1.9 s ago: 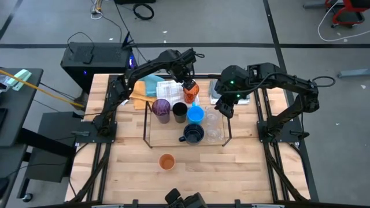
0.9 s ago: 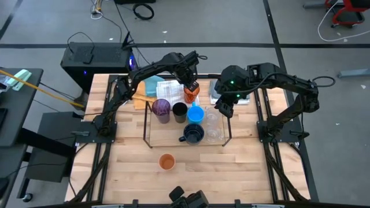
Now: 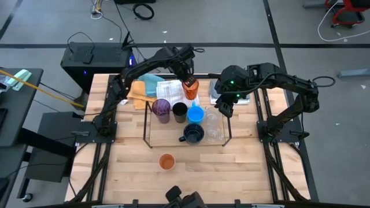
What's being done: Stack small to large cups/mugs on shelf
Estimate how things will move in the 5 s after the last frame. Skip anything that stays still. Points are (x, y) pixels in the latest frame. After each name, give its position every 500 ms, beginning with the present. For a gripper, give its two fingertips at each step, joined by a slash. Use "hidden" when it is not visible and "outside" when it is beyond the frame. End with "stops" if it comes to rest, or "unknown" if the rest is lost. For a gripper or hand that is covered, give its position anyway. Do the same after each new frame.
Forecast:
translucent amber cup: (190, 90) (185, 91) (177, 108) (178, 119) (180, 122) (180, 121) (168, 127) (168, 126) (170, 128) (173, 128) (175, 128)
robot's left gripper: (187, 81)/(187, 81) (184, 78)/(184, 78) (170, 100)/(170, 100) (174, 113)/(174, 113) (175, 114)/(175, 114) (174, 118)/(174, 118) (158, 121)/(158, 121) (161, 123)/(161, 123) (163, 125)/(164, 125) (165, 124)/(165, 124) (167, 124)/(167, 124)

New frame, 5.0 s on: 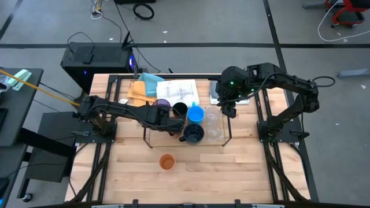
robot's left gripper: (167, 124)/(167, 124) (168, 125)/(169, 125) (169, 126)/(170, 126) (168, 125)/(172, 126) (169, 123)/(175, 125) (167, 121)/(173, 123) (159, 145)/(163, 146) (158, 161)/(163, 162) (154, 160)/(163, 161) (160, 158)/(167, 159) (160, 157)/(165, 158)

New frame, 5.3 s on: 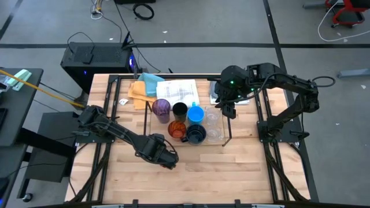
robot's left gripper: (159, 156)/(161, 156) (163, 159)/(163, 159) (155, 146)/(155, 146) (156, 138)/(156, 138) (156, 137)/(156, 137) (153, 143)/(153, 143) (147, 139)/(147, 139) (150, 132)/(150, 132) (153, 134)/(154, 134) (154, 130)/(154, 130) (152, 129)/(155, 129)

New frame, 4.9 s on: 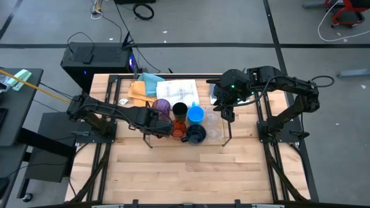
robot's left gripper: (153, 129)/(154, 129) (152, 128)/(155, 129) (157, 124)/(162, 125) (186, 113)/(189, 117) (170, 84)/(172, 88) (133, 68)/(134, 70) (122, 79)/(122, 79) (127, 88)/(127, 88) (129, 90)/(129, 91) (133, 94)/(134, 95) (134, 94)/(134, 94)
robot's right gripper: (213, 111)/(214, 106) (213, 111)/(214, 106) (214, 111)/(214, 106) (214, 113)/(214, 108) (227, 103)/(226, 98) (244, 91)/(242, 86) (266, 77)/(265, 72) (275, 83)/(274, 79) (274, 92)/(272, 89) (267, 96)/(266, 93) (266, 97)/(265, 94)

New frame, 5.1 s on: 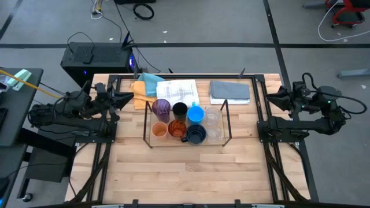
robot's left gripper: (134, 93)/(135, 95) (134, 93)/(135, 95) (134, 93)/(134, 95) (130, 105)/(130, 108) (126, 109)/(126, 111) (138, 117)/(138, 120) (143, 121)/(143, 124) stops

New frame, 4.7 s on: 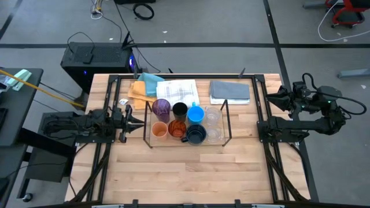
robot's right gripper: (266, 98)/(265, 96) (266, 98)/(264, 96) (269, 97)/(268, 93) (274, 97)/(272, 93) (270, 100)/(269, 95) (257, 102)/(255, 98) (243, 109)/(242, 105) (235, 116)/(235, 112) (233, 122)/(232, 117) stops

